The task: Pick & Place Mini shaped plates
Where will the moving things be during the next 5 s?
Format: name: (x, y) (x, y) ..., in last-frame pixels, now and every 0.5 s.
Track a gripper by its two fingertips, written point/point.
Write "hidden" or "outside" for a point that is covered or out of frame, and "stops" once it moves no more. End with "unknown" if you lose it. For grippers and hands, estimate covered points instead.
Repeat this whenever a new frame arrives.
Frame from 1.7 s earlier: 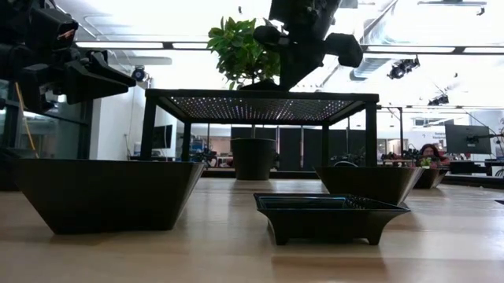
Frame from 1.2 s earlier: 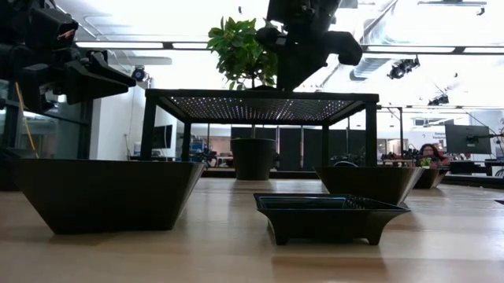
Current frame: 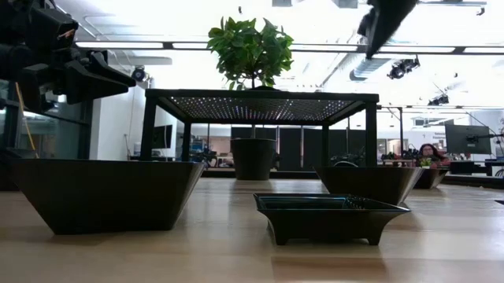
robot's right gripper: (374, 54)/(370, 60) (430, 76)/(426, 83) (485, 109)/(485, 117) (478, 125)/(489, 130) (461, 130)/(471, 134) (447, 133)/(454, 137) (444, 140)/(454, 143) (435, 136)/(449, 138) (434, 130)/(449, 132) (434, 137)/(448, 138) (439, 156)/(455, 156)

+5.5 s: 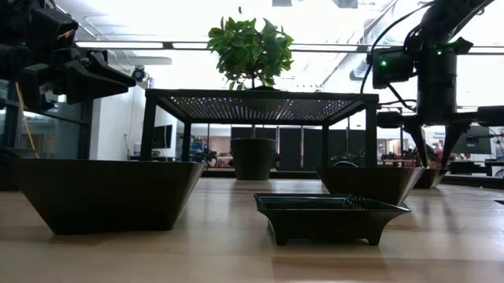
black hexagonal dish: (425, 178) (422, 178) (417, 175) (413, 172) (408, 170) (395, 130) (370, 82) (320, 56) (255, 51) (230, 57) (213, 67)
robot's right gripper: (429, 169)/(444, 169) (432, 172)/(447, 173) (435, 177)/(441, 178) (435, 175)/(436, 175) (431, 161)/(431, 161) (419, 129)/(419, 129) (388, 79)/(388, 79) (335, 56)/(335, 56) (274, 51)/(274, 51) (229, 62)/(229, 62) (223, 73)/(223, 73)

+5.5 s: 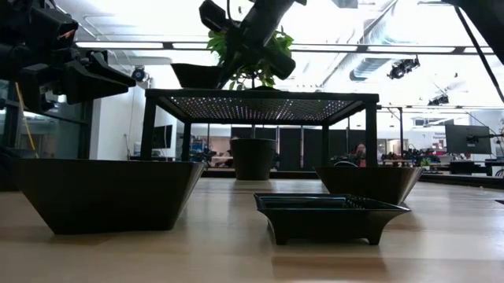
black hexagonal dish: (197, 76) (196, 88) stops
robot's right gripper: (222, 80)/(222, 80) (222, 84)/(225, 86) (237, 77)/(245, 82) (257, 54)/(267, 60) (321, 38)/(329, 42) (391, 56)/(398, 61) (498, 97)/outside outside outside outside outside

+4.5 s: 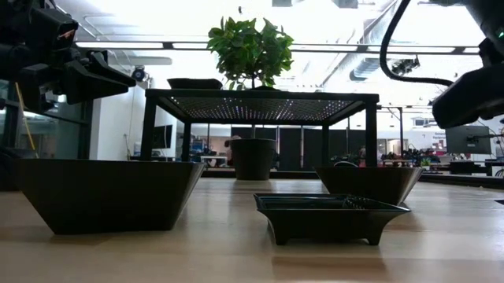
black round dish: hidden hidden hidden hidden (475, 75) (399, 64) (313, 55) (272, 64) (263, 80) (261, 82) (260, 85)
robot's right gripper: outside outside outside outside outside (403, 48)/(403, 48) (333, 46)/(333, 46) (293, 67)/(293, 67) (286, 78)/(286, 78) (285, 82)/(285, 82) (282, 86)/(282, 86)

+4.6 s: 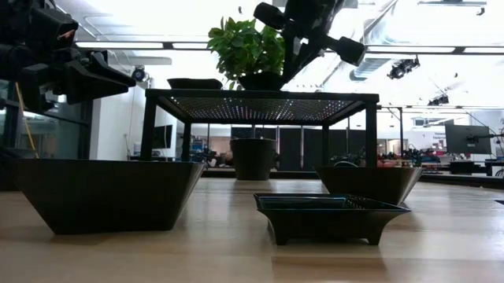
robot's right gripper: (285, 82)/(285, 82) (282, 86)/(282, 86) (287, 89)/(287, 89) (288, 89)/(287, 89) (288, 89)/(282, 86) (312, 70)/(309, 68) (365, 64)/(367, 67) (396, 55)/(402, 59) (411, 48)/(417, 52) (398, 94)/(410, 103) (403, 144)/(421, 153)

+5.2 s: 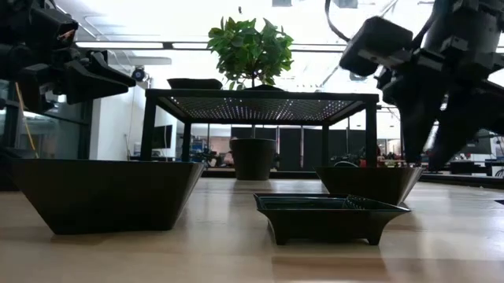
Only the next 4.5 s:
black hexagonal dish: (369, 186) (367, 186) (366, 186) (360, 162) (343, 105) (304, 57) (265, 10) (218, 13) (197, 43) (194, 64)
robot's right gripper: (411, 163)/(429, 171) (405, 169)/(421, 175) (400, 176)/(409, 179) (408, 177)/(409, 178) (383, 84)/(384, 85) outside outside (237, 18)/(237, 19) (221, 47)/(221, 47) (218, 67)/(218, 67)

